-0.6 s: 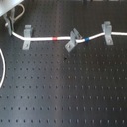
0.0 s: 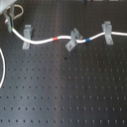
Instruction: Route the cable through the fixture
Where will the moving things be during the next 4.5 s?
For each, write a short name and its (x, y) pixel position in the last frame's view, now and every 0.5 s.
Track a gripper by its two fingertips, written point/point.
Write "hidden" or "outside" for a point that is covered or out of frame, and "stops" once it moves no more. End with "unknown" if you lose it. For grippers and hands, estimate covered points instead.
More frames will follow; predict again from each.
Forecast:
white cable with colored bands: (55, 39) (55, 39) (55, 39) (56, 39) (56, 40) (56, 41) (56, 40) (57, 40) (56, 40) (55, 39)
robot gripper: (10, 32)/(12, 30) (12, 30)/(14, 28) (13, 28)/(15, 26) (15, 27)/(16, 25) (18, 28)/(18, 26) (21, 31)/(20, 29) (20, 31)/(18, 30) (21, 34)/(19, 33) (21, 38)/(20, 37) (17, 37)/(15, 36)

